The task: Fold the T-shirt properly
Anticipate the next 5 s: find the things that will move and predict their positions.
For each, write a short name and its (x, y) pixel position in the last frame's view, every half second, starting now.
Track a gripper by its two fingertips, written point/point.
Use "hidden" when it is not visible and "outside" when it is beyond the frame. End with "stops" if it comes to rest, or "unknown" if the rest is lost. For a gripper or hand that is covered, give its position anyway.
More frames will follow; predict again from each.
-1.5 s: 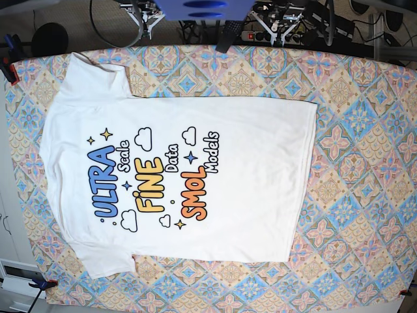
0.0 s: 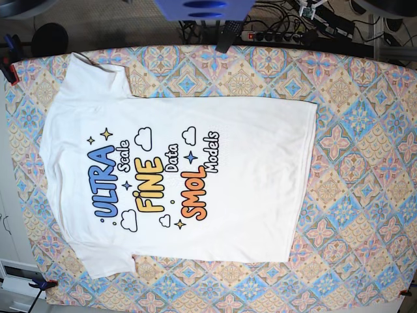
robot's left gripper: outside (307, 14)/(306, 14) (314, 74)/(311, 74) (314, 99)/(304, 106) (307, 107)/(299, 115) (283, 108)/(283, 108) (288, 105)/(287, 105) stops
robot's right gripper: outside outside (76, 20)/(75, 19) (78, 33)/(78, 33) (79, 33)/(79, 33) (84, 35)/(79, 35) (100, 71)/(88, 66) (91, 64)/(80, 51) (88, 66)/(81, 51) (96, 72)/(89, 57) (94, 66)/(93, 61)

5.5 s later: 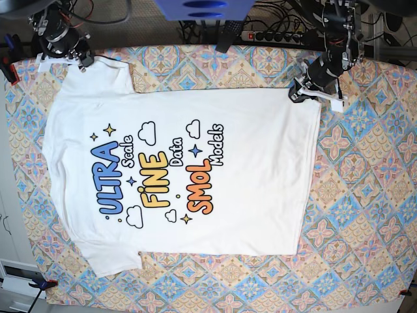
white printed T-shirt: (174, 168) (185, 143) (181, 135) (180, 143) (181, 156) (181, 158) (181, 158) (181, 158) (181, 158) (181, 158) (184, 155)
robot's left gripper: (294, 95)/(293, 95) (302, 69)/(302, 69) (307, 67)/(307, 67) (312, 110)/(312, 110) (310, 129)/(310, 130) (305, 133)/(301, 135) (312, 111)/(299, 121) (316, 100)/(304, 111) (296, 113)/(292, 117) (295, 110)/(294, 110) (295, 104)/(294, 105)
robot's right gripper: (96, 60)/(96, 60) (80, 36)/(79, 36) (70, 30)/(69, 29) (73, 82)/(73, 82) (88, 127)/(88, 126) (96, 150)/(92, 147) (88, 120)/(77, 115) (92, 99)/(81, 94) (83, 90)/(74, 83) (89, 85)/(81, 73) (93, 108)/(88, 98)

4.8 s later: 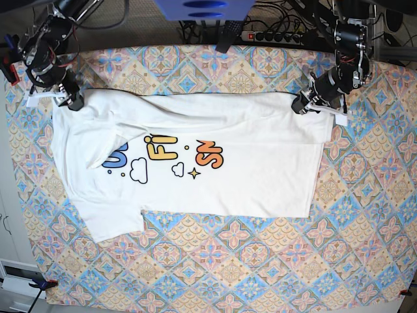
white printed T-shirt: (182, 158) (186, 151) (184, 135) (182, 120) (182, 120) (182, 120) (182, 120) (182, 120) stops
robot's left gripper: (295, 108)/(294, 108) (299, 97)/(299, 98) (301, 74)/(300, 75) (306, 67)/(293, 75) (340, 101)/(322, 113) (326, 155)/(305, 167) (315, 170)/(293, 180) (293, 171)/(285, 174) (290, 162)/(289, 162) (311, 153)/(310, 153) (311, 152)/(310, 152)
robot's right gripper: (91, 101)/(85, 89) (90, 94)/(89, 92) (79, 64)/(78, 62) (79, 61)/(71, 52) (56, 74)/(48, 65) (53, 87)/(43, 78) (56, 102)/(46, 93) (55, 113)/(45, 104) (57, 142)/(44, 135) (78, 163)/(63, 160) (73, 156)/(58, 157)

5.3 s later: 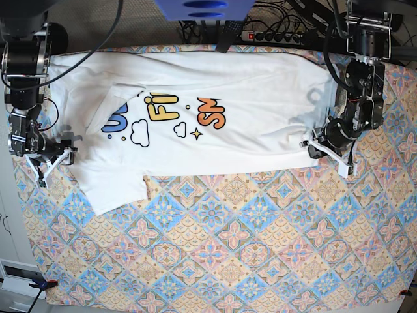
white printed T-shirt: (183, 117) (183, 117) (184, 116) (183, 113) (184, 101) (184, 91) stops
robot's left gripper: (311, 152)/(310, 152) (311, 152)/(310, 152) (314, 152)/(313, 153) (316, 150)/(315, 150) (322, 128)/(321, 128) (323, 109)/(322, 109) (320, 98)/(316, 98) (326, 100)/(309, 102) stops
robot's right gripper: (72, 152)/(58, 153) (79, 157)/(74, 157) (79, 156)/(78, 156) (68, 142)/(67, 142) (53, 129)/(52, 130) (50, 112)/(49, 113) (62, 102)/(60, 103) (47, 108)/(37, 112) (71, 146)/(60, 151) (92, 136)/(80, 142) (95, 132)/(83, 136)

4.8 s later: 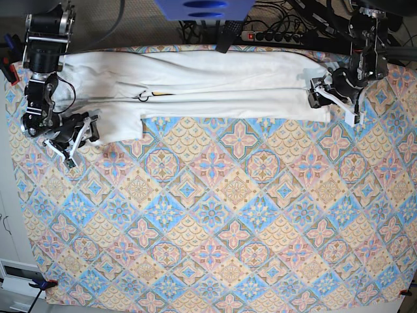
white printed T-shirt: (184, 88) (184, 88) (184, 88) (184, 88) (186, 87) (189, 86) (192, 85) stops
robot's left gripper: (327, 100)/(310, 103) (327, 101)/(310, 103) (327, 101)/(310, 103) (327, 101)/(310, 103) (327, 101)/(310, 104) (327, 102)/(310, 104) (326, 102)/(310, 104) (334, 109)/(317, 111) (351, 105)/(333, 108) (343, 94)/(325, 95) (334, 91)/(317, 93)
robot's right gripper: (95, 130)/(83, 134) (86, 131)/(74, 134) (86, 129)/(74, 133) (91, 132)/(89, 133) (68, 122)/(67, 122) (74, 100)/(73, 100) (61, 84)/(60, 84) (70, 95)/(57, 101) (62, 95)/(50, 100) stops

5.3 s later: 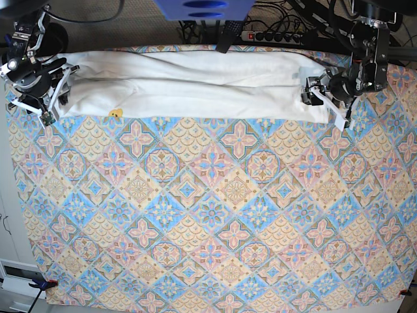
white printed T-shirt: (193, 85) (219, 89) (222, 91) (210, 90) (201, 90) stops
robot's left gripper: (318, 94)/(300, 94) (327, 102)/(325, 102) (357, 112)/(354, 112) (290, 103)/(287, 103) (263, 102)/(259, 102) (303, 111)/(280, 109) (325, 108)/(303, 108) stops
robot's right gripper: (63, 95)/(51, 101) (63, 95)/(51, 101) (63, 96)/(51, 102) (62, 96)/(50, 102) (63, 97)/(50, 102) (62, 95)/(50, 101) (70, 99)/(56, 104) (101, 77)/(77, 85) (117, 71)/(94, 76) (126, 76)/(109, 77) (135, 74)/(133, 75)

